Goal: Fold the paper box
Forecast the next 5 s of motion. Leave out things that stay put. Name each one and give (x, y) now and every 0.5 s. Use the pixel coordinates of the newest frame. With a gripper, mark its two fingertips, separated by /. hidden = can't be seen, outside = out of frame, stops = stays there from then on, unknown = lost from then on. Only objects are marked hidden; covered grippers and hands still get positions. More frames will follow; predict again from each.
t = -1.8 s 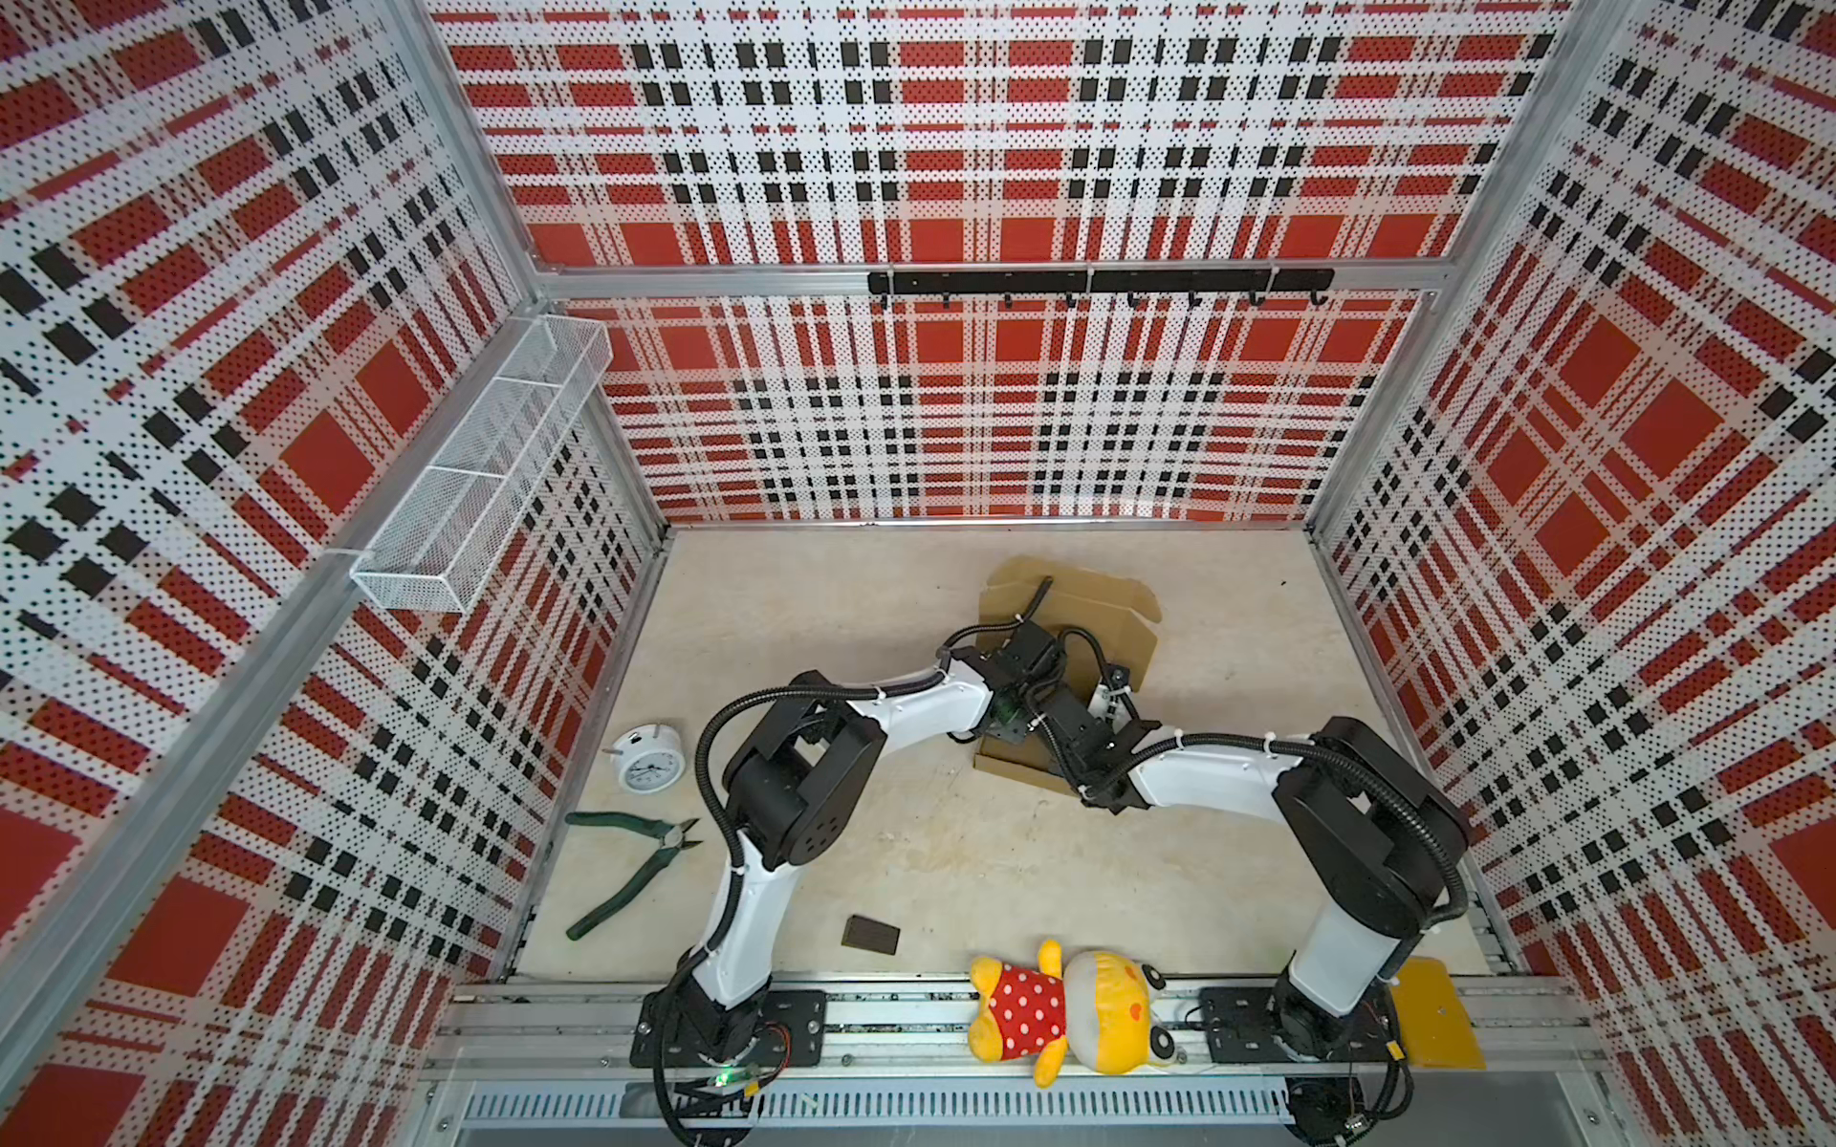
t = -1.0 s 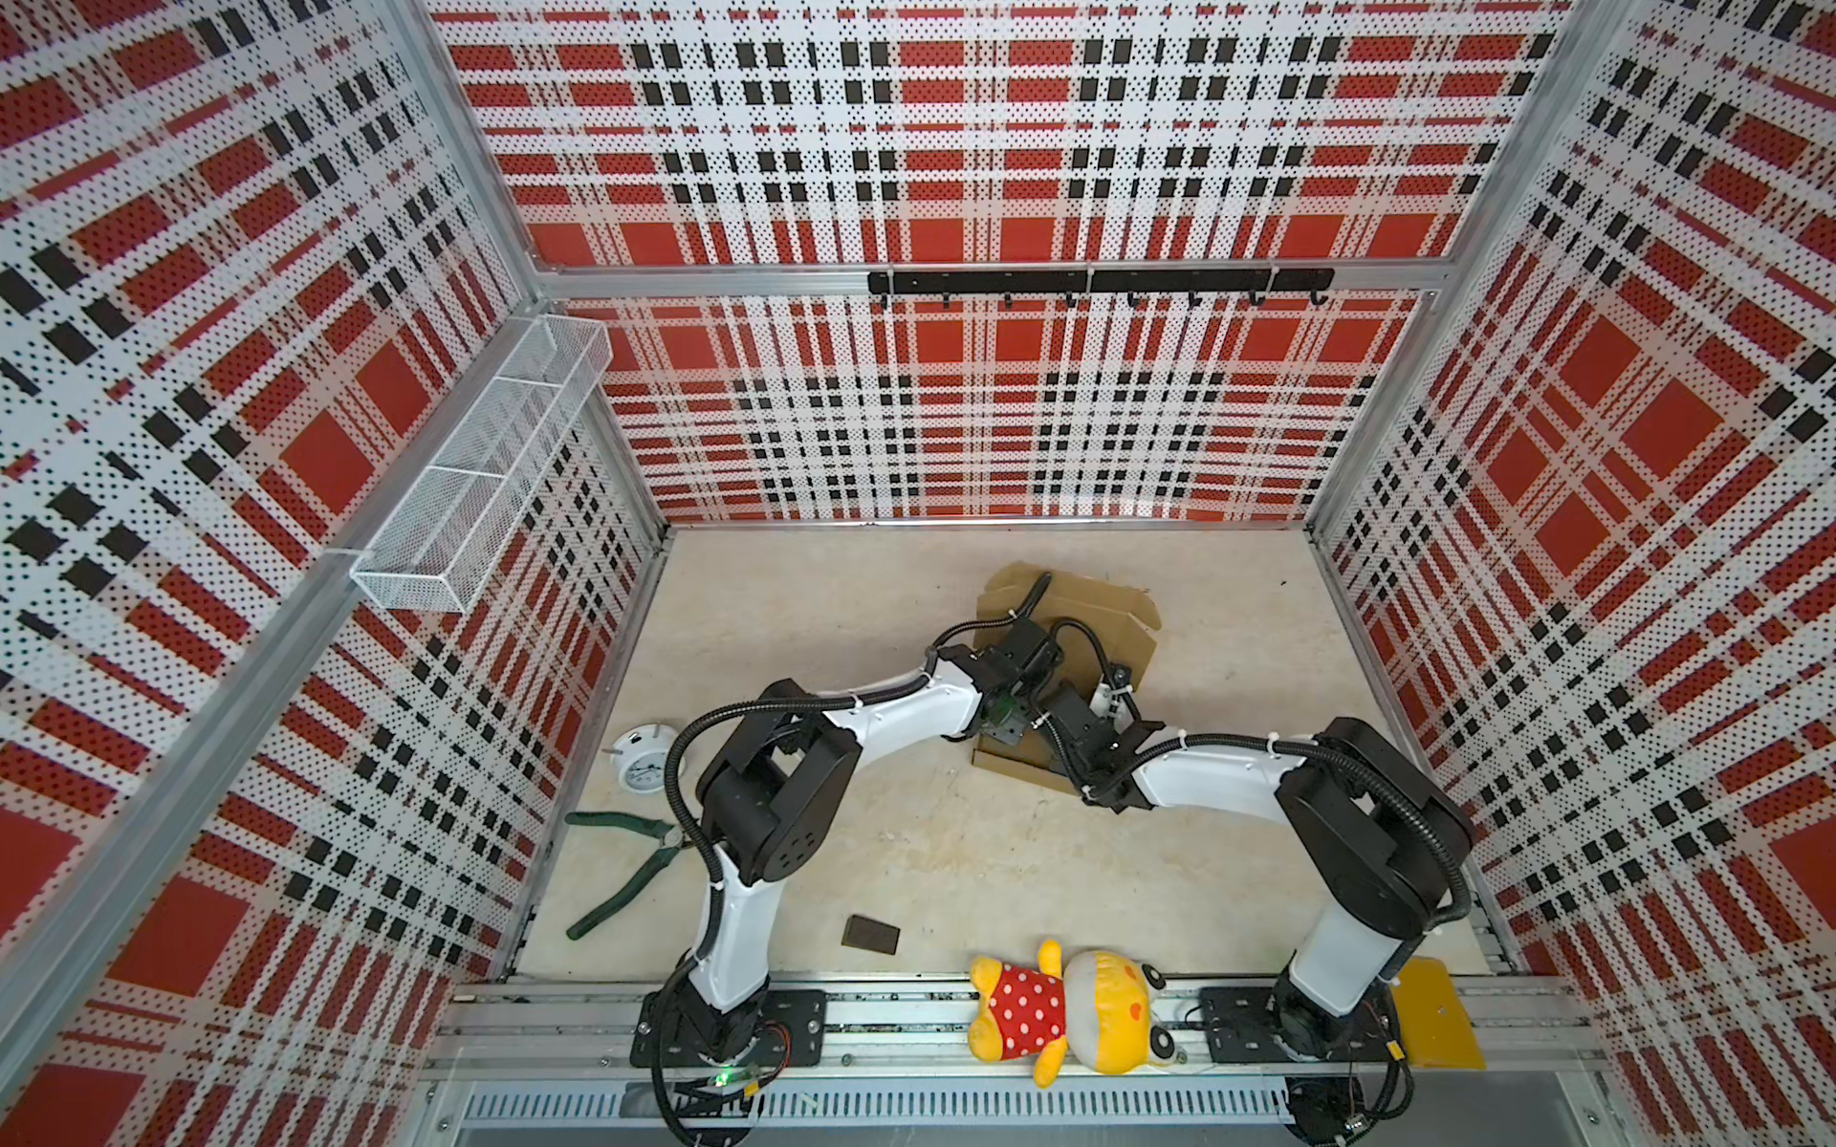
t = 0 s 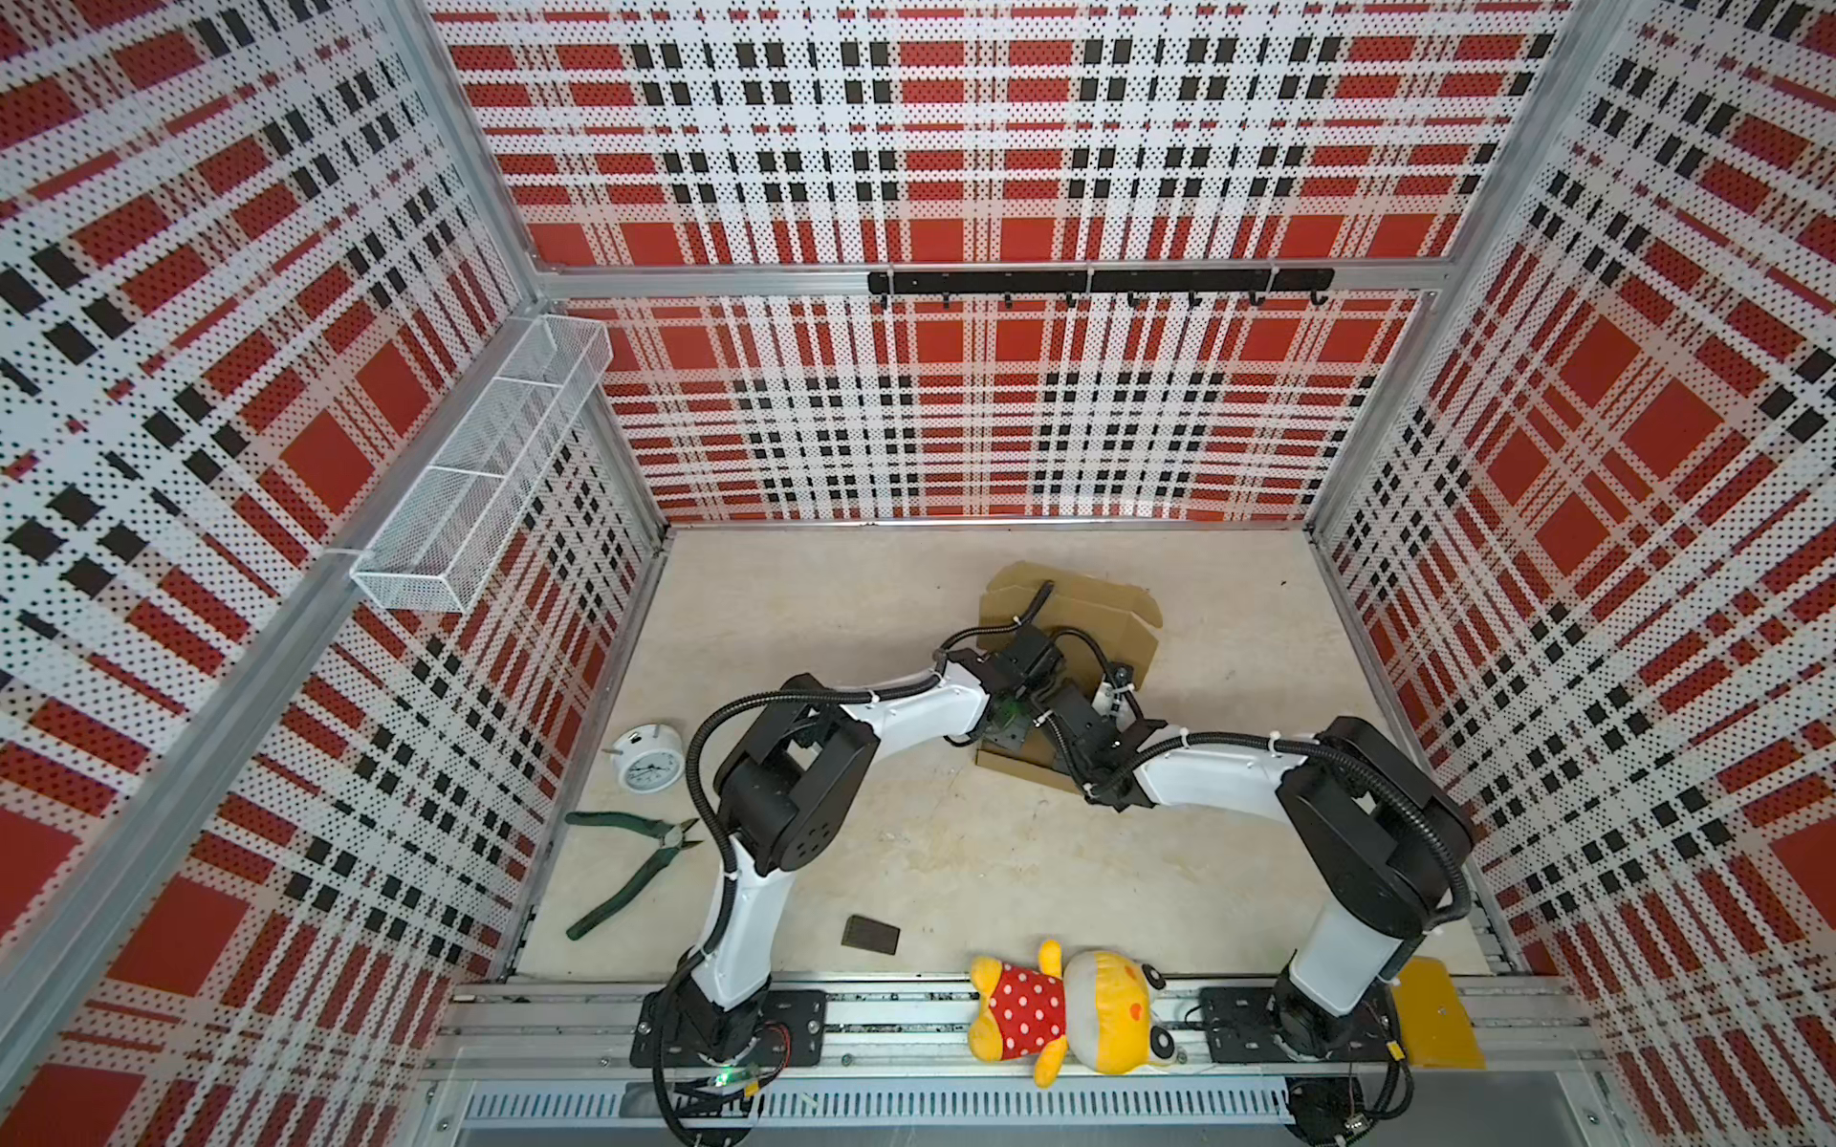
robot's left gripper: (987, 715)/(1003, 723) (959, 683)/(999, 704) (913, 641)/(958, 665) (893, 576)/(943, 605) (940, 570)/(971, 604) (967, 567)/(988, 613) (996, 593)/(1009, 634) (1001, 596)/(1013, 624) (996, 604)/(1005, 617) (1001, 607)/(1002, 608) (995, 623)/(1003, 632)
robot's right gripper: (1093, 739)/(1095, 740) (1093, 739)/(1097, 739) (1085, 717)/(1111, 723) (1146, 705)/(1196, 718) (1200, 690)/(1250, 709) (1177, 682)/(1218, 696) (1162, 676)/(1198, 689) (1158, 672)/(1190, 684) (1145, 670)/(1177, 680) (1135, 683)/(1166, 692) (1126, 693)/(1157, 700)

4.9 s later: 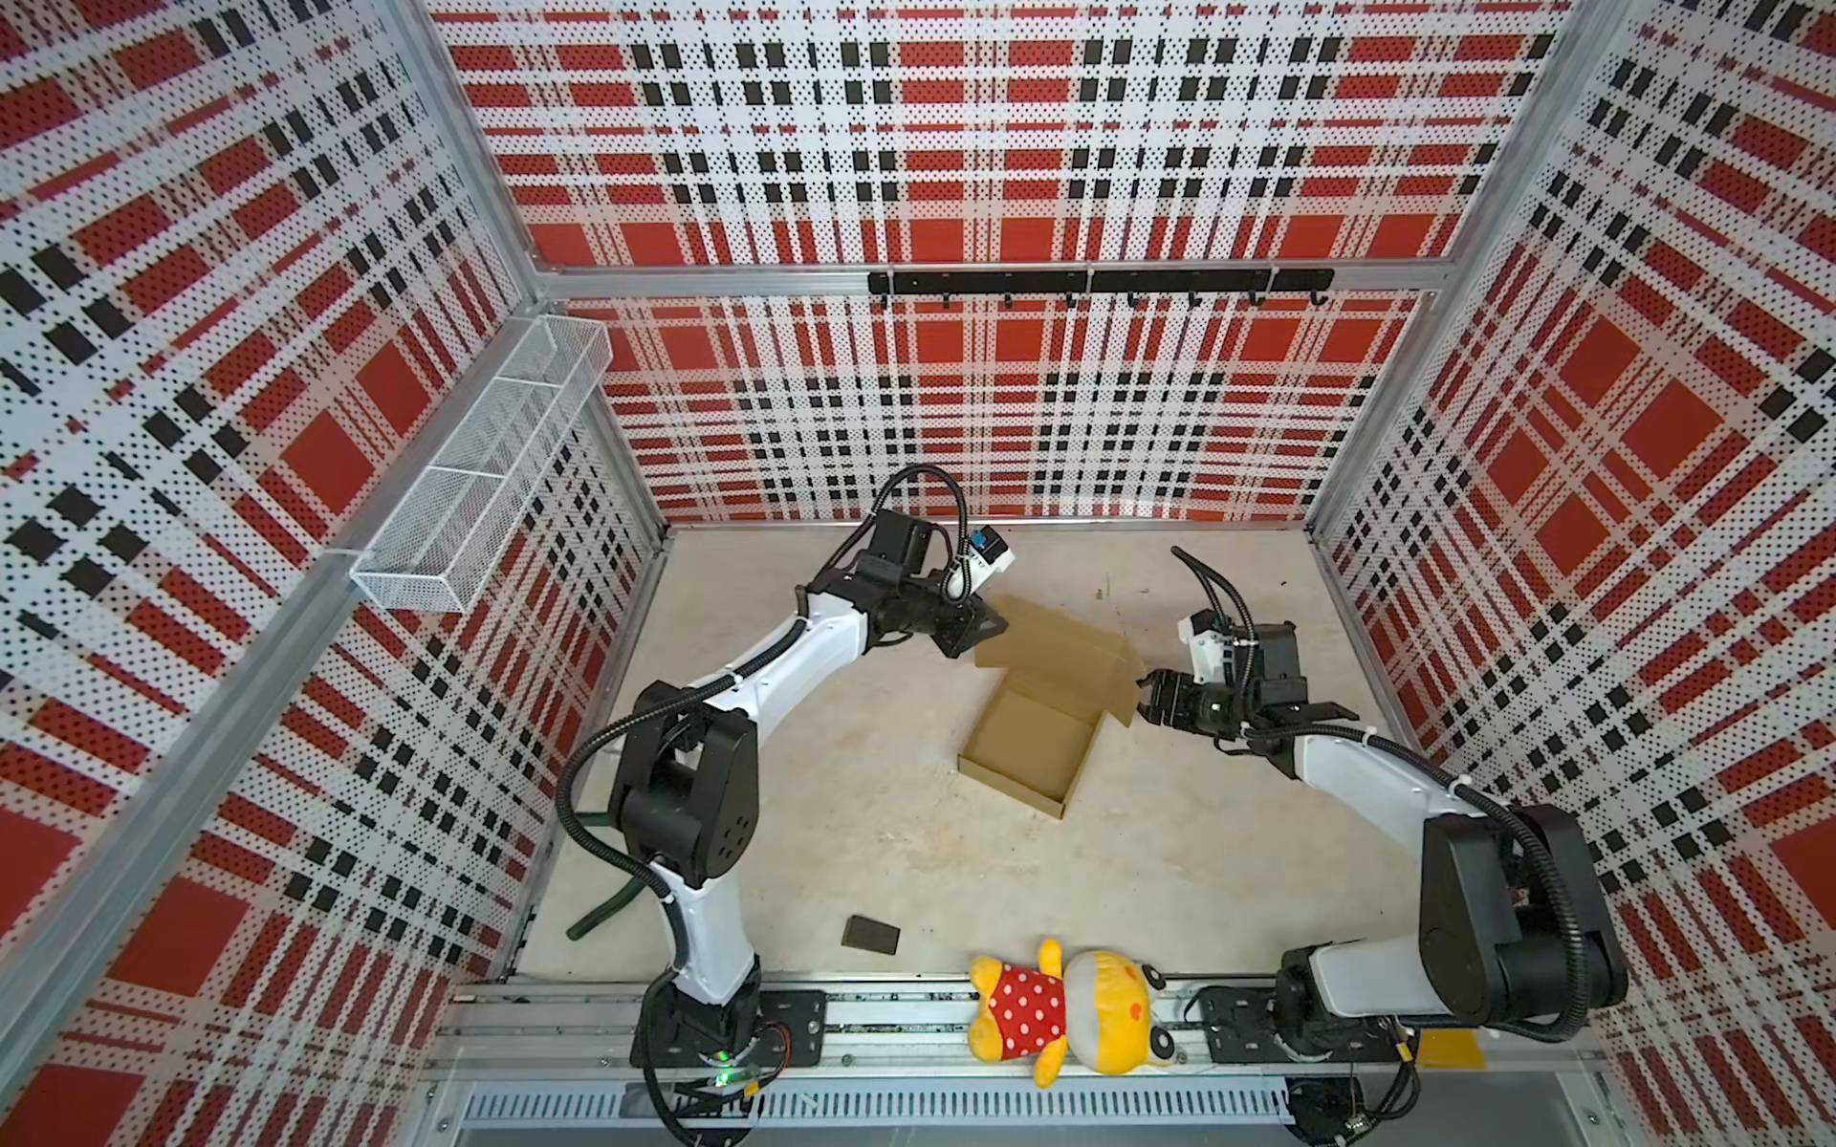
brown cardboard box: (1044, 700) (1040, 702) (1036, 705) (1029, 705) (1022, 703) (1014, 702) (1004, 700) (994, 697) (984, 702) stops
robot's left gripper: (997, 617)/(1005, 627) (990, 620)/(1000, 630) (990, 624)/(996, 629) (1000, 624)/(1004, 627) (1001, 611)/(1004, 613) (1000, 613)/(1003, 616) (1002, 612)/(1005, 614) (994, 614)/(997, 617) (976, 634)/(979, 635) (955, 647)/(959, 649) (896, 654)/(927, 666)
robot's right gripper: (1125, 691)/(1157, 699) (1129, 696)/(1160, 703) (1118, 708)/(1149, 714) (1110, 710)/(1140, 715) (1104, 717)/(1134, 720) (1081, 726)/(1107, 723) (1059, 731)/(1082, 714) (1049, 715)/(1066, 700) (1029, 722)/(1045, 707) (1022, 730)/(1038, 716) (1013, 735)/(1028, 721)

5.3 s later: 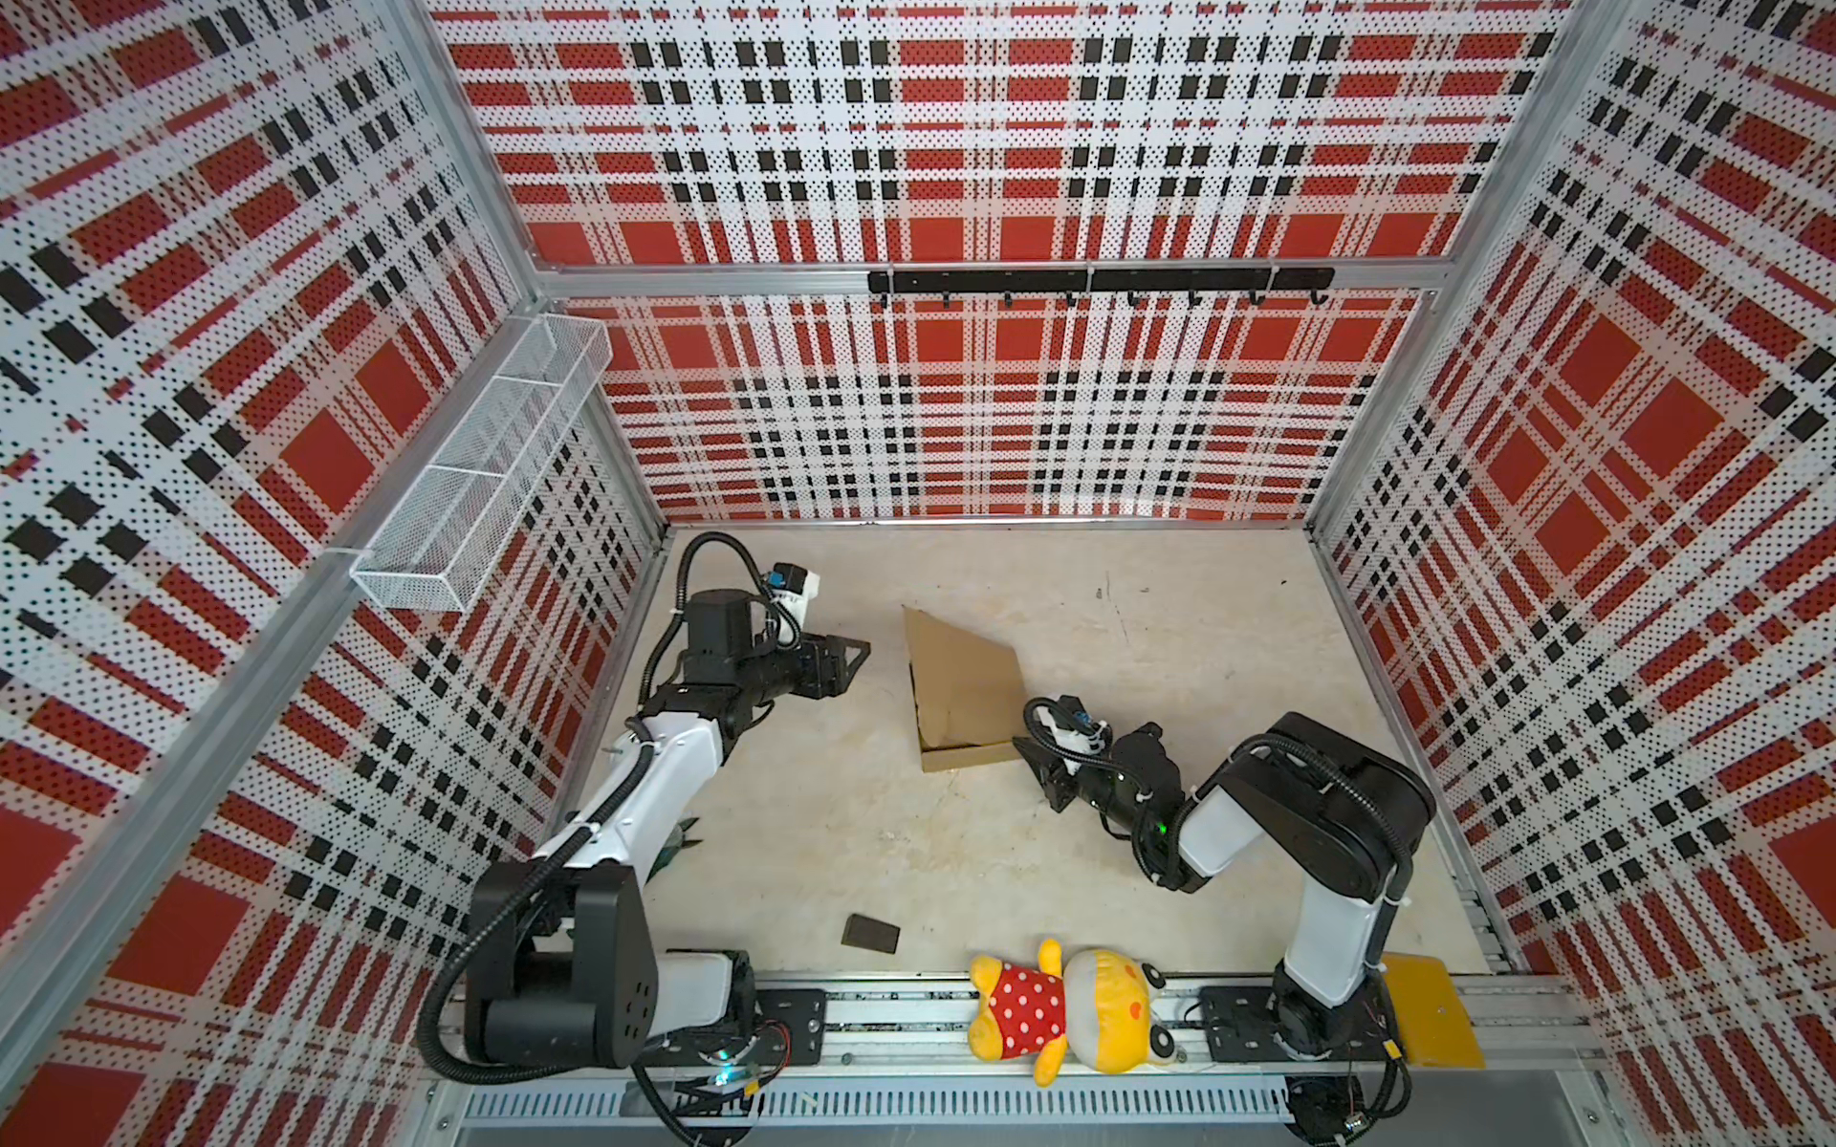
brown cardboard box: (967, 694) (964, 700) (960, 704) (955, 709) (951, 716) (953, 721) (958, 729) (969, 750) (979, 766) stops
robot's left gripper: (832, 643)/(870, 650) (916, 621)/(943, 637) (902, 673)/(924, 684) (898, 688)/(919, 697) (893, 639)/(919, 651) (914, 646)/(942, 661) (922, 667)/(938, 678) (935, 718)/(952, 730) (900, 638)/(933, 658) (920, 695)/(946, 717) (934, 720)/(946, 733)
robot's right gripper: (1013, 742)/(1028, 728) (1011, 739)/(1026, 724) (998, 712)/(1016, 696) (958, 702)/(973, 692) (953, 715)/(968, 705) (981, 737)/(996, 725) (1006, 747)/(1027, 728) (1026, 758)/(1056, 730) (1034, 763)/(1069, 710) (1038, 787)/(1060, 726) (1054, 812)/(1063, 749)

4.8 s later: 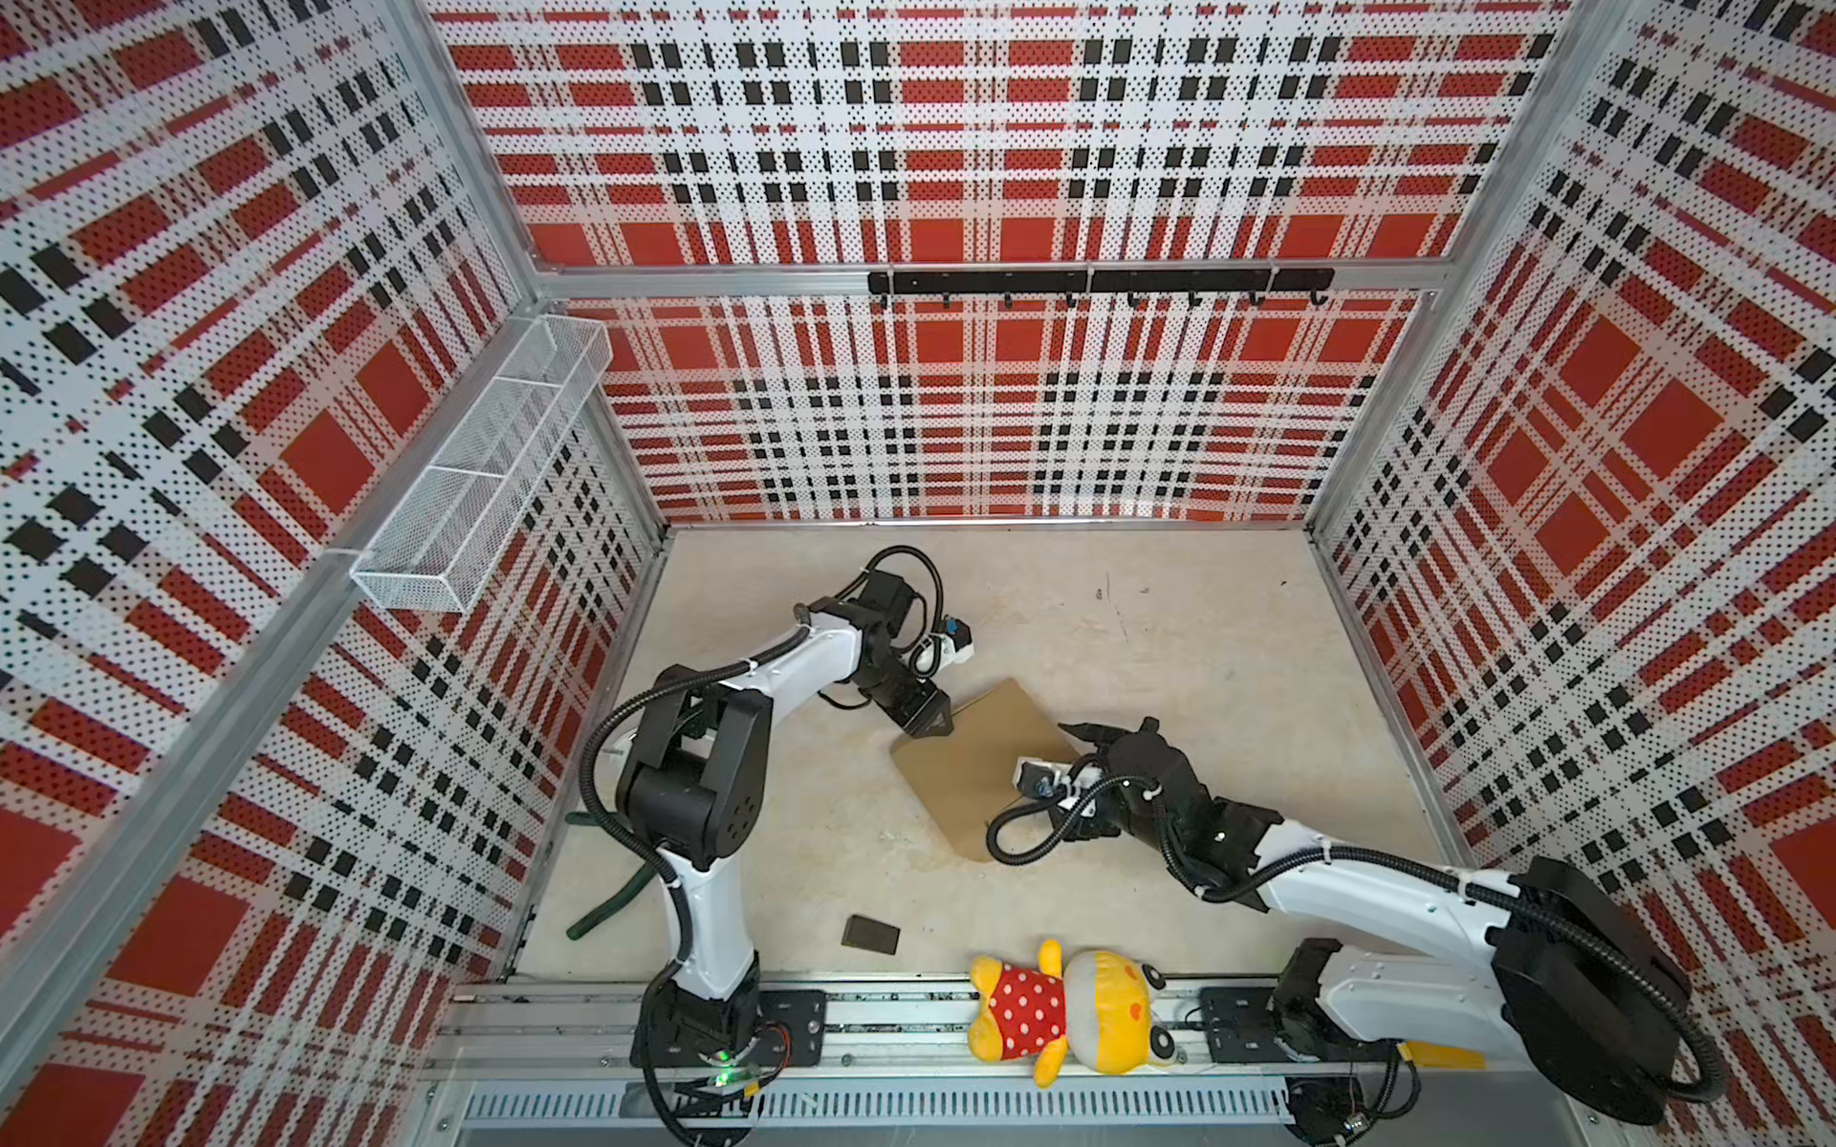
brown cardboard box: (987, 766) (983, 764) (979, 763) (991, 750) (993, 741) (993, 736) (993, 733) (989, 726) (979, 712) (969, 698) (964, 700)
robot's left gripper: (931, 712)/(949, 731) (932, 719)/(940, 728) (933, 715)/(938, 719) (935, 711)/(936, 712) (937, 708)/(937, 708) (938, 708)/(939, 708) (935, 704)/(941, 708) (914, 675)/(939, 694) (842, 621)/(880, 637) (827, 599)/(867, 617) (854, 607)/(890, 635)
robot's right gripper: (1046, 793)/(1062, 729) (1047, 823)/(1048, 762) (1040, 805)/(1034, 750) (1035, 810)/(1026, 755) (1030, 790)/(1020, 738) (1018, 777)/(1009, 729) (1011, 769)/(1005, 734) (1007, 758)/(1004, 728) (994, 751)/(1004, 718) (980, 728)/(1002, 696) (973, 740)/(996, 712)

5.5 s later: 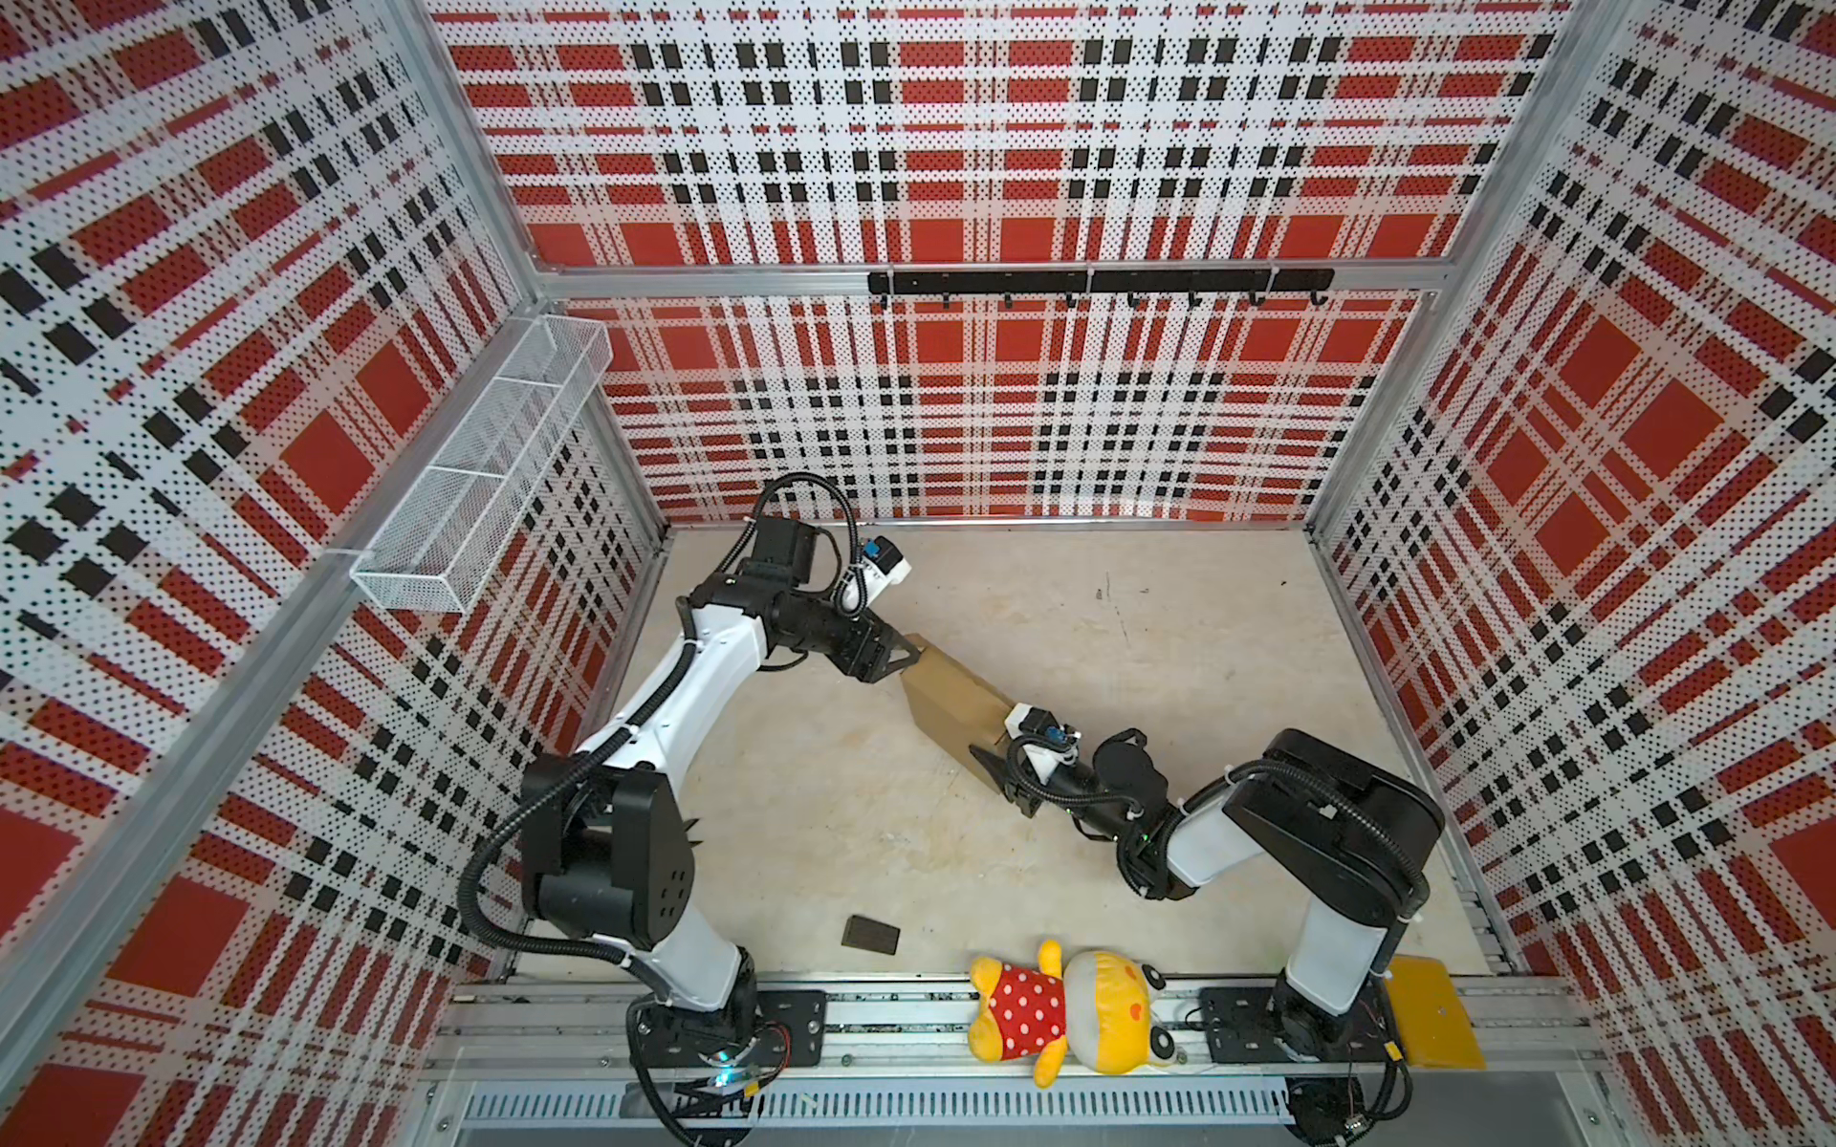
robot's left gripper: (890, 631)/(918, 658) (906, 646)/(918, 656) (914, 649)/(919, 653) stops
robot's right gripper: (972, 746)/(993, 717) (974, 748)/(994, 720) (973, 751)/(993, 723) (972, 748)/(993, 720) (973, 748)/(993, 720) (975, 746)/(995, 718) (977, 744)/(997, 716) (980, 740)/(1001, 713) (987, 745)/(1022, 705) (1026, 744)/(1065, 707) (1066, 728)/(1104, 693)

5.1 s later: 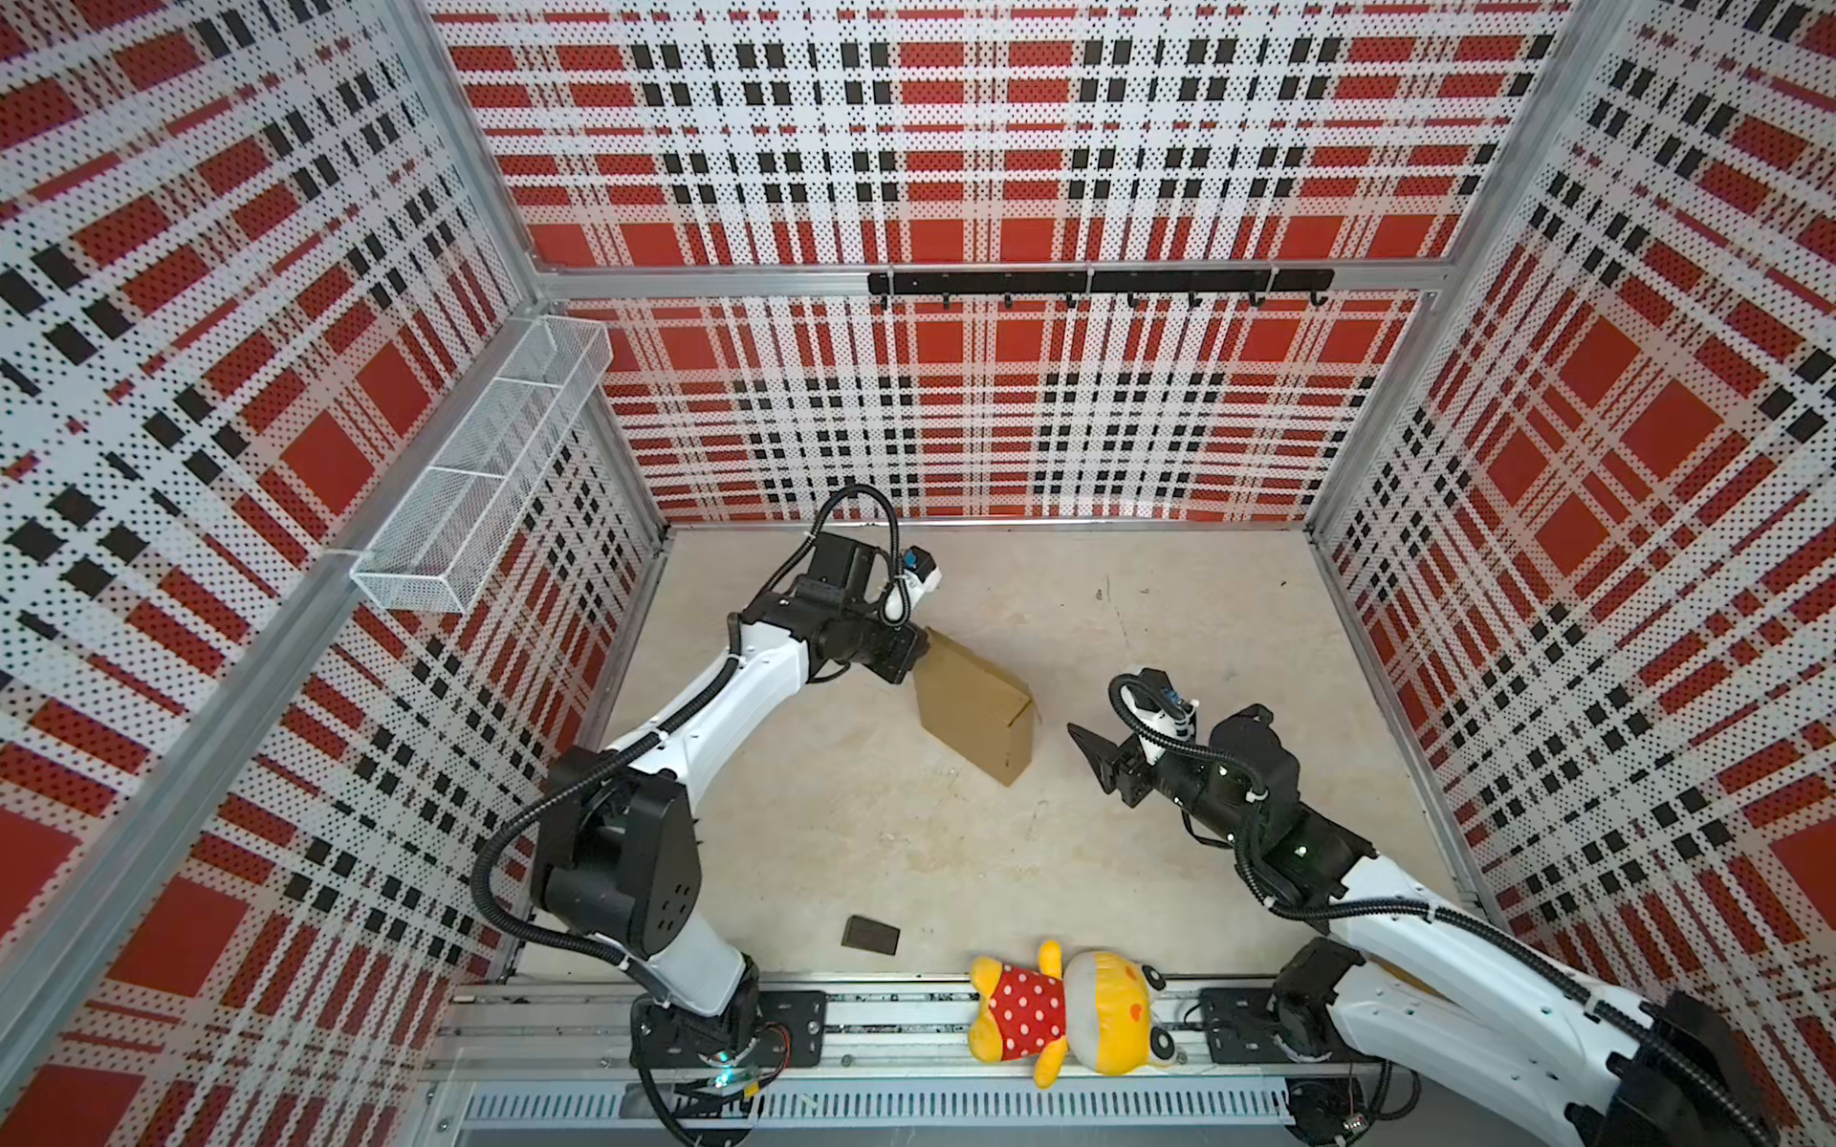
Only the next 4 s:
robot's right gripper: (1070, 726)/(1106, 694) (1072, 706)/(1107, 693) (1019, 697)/(1051, 692) (1035, 707)/(1052, 706) (1031, 710)/(1036, 709) (1038, 694)/(1038, 694) stops

